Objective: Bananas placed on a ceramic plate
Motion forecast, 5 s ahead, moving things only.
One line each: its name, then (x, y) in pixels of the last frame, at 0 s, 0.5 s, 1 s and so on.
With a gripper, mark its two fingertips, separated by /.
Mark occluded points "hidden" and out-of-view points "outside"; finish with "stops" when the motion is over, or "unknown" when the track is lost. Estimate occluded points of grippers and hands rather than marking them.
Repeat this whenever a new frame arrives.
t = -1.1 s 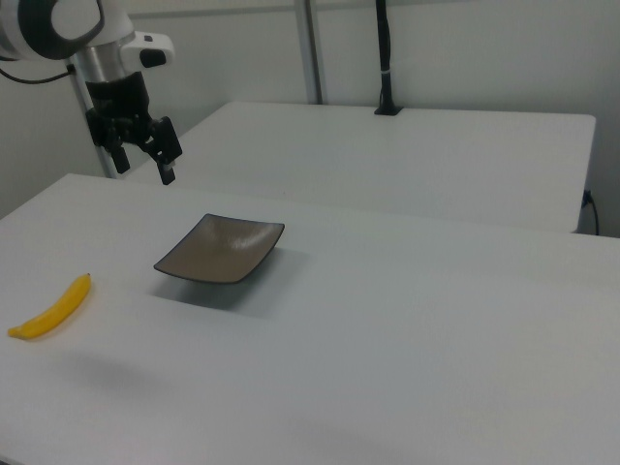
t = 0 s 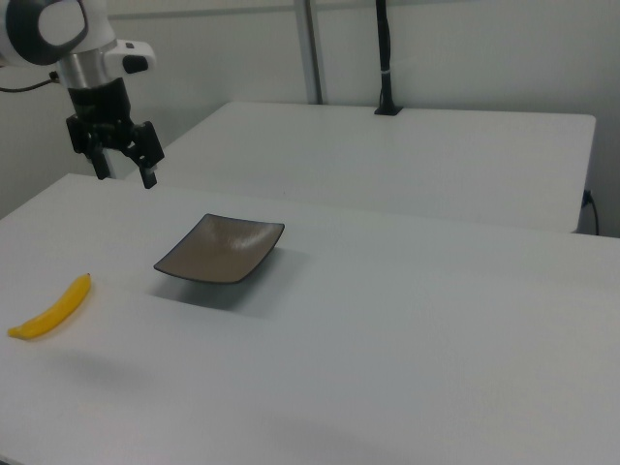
yellow banana: (54, 311) (54, 311) (54, 311) (54, 311) (54, 311) (54, 311) (54, 311) (54, 311) (56, 294) (66, 274) (98, 253)
gripper: (152, 187)/(109, 178) (83, 188)/(41, 182) (1, 219)/outside (16, 242)/outside (44, 278)/(10, 269) (54, 303)/(20, 293) (71, 313)/(38, 303) (73, 317)/(48, 310) (68, 316)/(55, 312) (76, 274)/(64, 271) (97, 225)/(83, 223)

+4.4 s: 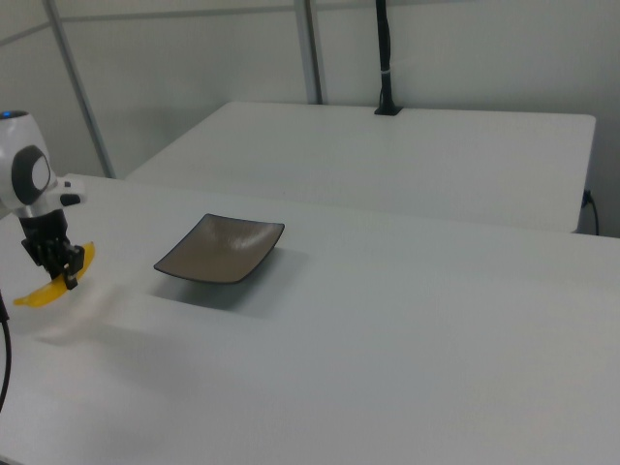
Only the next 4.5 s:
yellow banana: (58, 280) (90, 258) (121, 236) (153, 221) (188, 235) (222, 247) (230, 244) (234, 243) (223, 249) (217, 252)
gripper: (73, 289)/(60, 285) (89, 235)/(76, 232) (132, 210)/(115, 210) (177, 220)/(159, 225) (221, 232)/(206, 239) (234, 239)/(221, 247) (239, 229)/(227, 238) (246, 217)/(216, 237) (239, 185)/(198, 203) (203, 178)/(153, 184)

